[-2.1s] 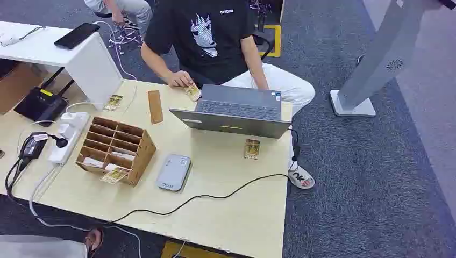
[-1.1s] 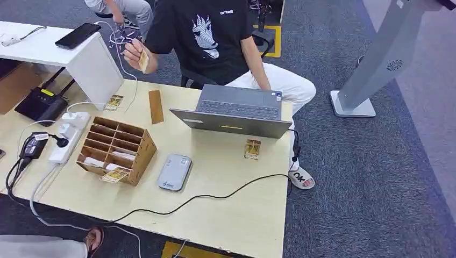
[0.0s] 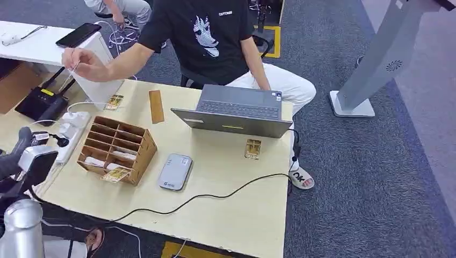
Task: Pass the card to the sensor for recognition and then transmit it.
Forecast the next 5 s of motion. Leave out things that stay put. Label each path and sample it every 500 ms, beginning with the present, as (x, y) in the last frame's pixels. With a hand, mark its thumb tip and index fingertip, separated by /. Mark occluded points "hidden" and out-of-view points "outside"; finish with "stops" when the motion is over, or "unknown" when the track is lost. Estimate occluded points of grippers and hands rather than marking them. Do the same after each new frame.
yellow printed card: (69, 77) (65, 101) (81, 97) (97, 93) (111, 95) (141, 115) (162, 139) (166, 154) (171, 164) (174, 168) (175, 170)
left robot hand: (26, 129)/(0, 118) (55, 116)/(6, 82) (75, 106)/(46, 83) (95, 96)/(86, 84) (110, 96)/(110, 89) (140, 116)/(140, 109) (163, 140)/(164, 133) (167, 155)/(168, 148) (173, 166)/(174, 158) (177, 170)/(178, 162) (178, 172)/(180, 165)
human hand on the right: (78, 67)/(73, 66) (80, 86)/(72, 87) (98, 85)/(89, 83) (115, 83)/(106, 80) (129, 91)/(129, 94) (125, 101)/(115, 105) (128, 105)/(124, 110) (129, 105)/(126, 110) (130, 105)/(126, 110) (130, 105)/(126, 111) (133, 104)/(129, 108)

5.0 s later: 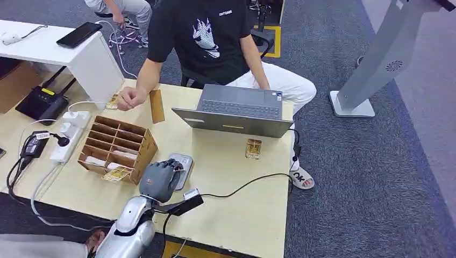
yellow printed card: (175, 170) (134, 113) (119, 84) (104, 55) (110, 52) (148, 86) (179, 114) stops
left robot hand: (178, 172)/(180, 165) (137, 115)/(139, 108) (121, 95)/(118, 77) (104, 75)/(96, 46) (97, 76)/(86, 39) (104, 109)/(94, 67) (110, 145)/(102, 100) (114, 188)/(114, 147) (105, 197)/(111, 153) (102, 203)/(106, 163) (104, 203)/(104, 163)
human hand on the right: (133, 104)/(129, 108) (122, 97)/(113, 96) (111, 78)/(103, 77) (101, 59)/(92, 59) (109, 59)/(103, 61) (145, 86)/(143, 93) (173, 109)/(176, 119) (175, 110)/(177, 120) (168, 110)/(165, 117) (139, 115)/(128, 117) (131, 121)/(116, 121)

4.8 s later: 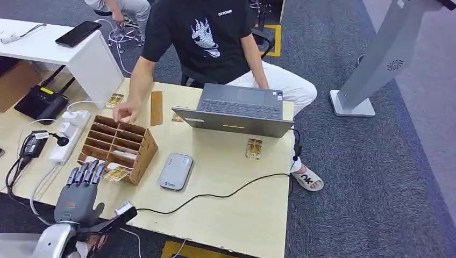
yellow printed card: (116, 175) (115, 176) (113, 181) (113, 177) (114, 173) (114, 167) (95, 115) (84, 77) (142, 72) (176, 89) (173, 94)
left robot hand: (102, 204)/(103, 164) (106, 201)/(105, 162) (111, 190)/(110, 148) (113, 181)/(113, 162) (113, 175)/(113, 165) (111, 170)/(110, 159) (90, 117)/(86, 109) (75, 78)/(74, 71) (90, 84)/(73, 50) (100, 102)/(73, 56) (77, 164)/(36, 145)
human hand on the right: (132, 120)/(116, 120) (129, 123)/(115, 123) (127, 126)/(111, 126) (126, 127)/(111, 127) (126, 128)/(111, 127) (126, 128)/(111, 127) (106, 108)/(101, 115) (91, 76)/(89, 83) (141, 75)/(138, 81) (179, 90)/(176, 95) (177, 94)/(175, 101)

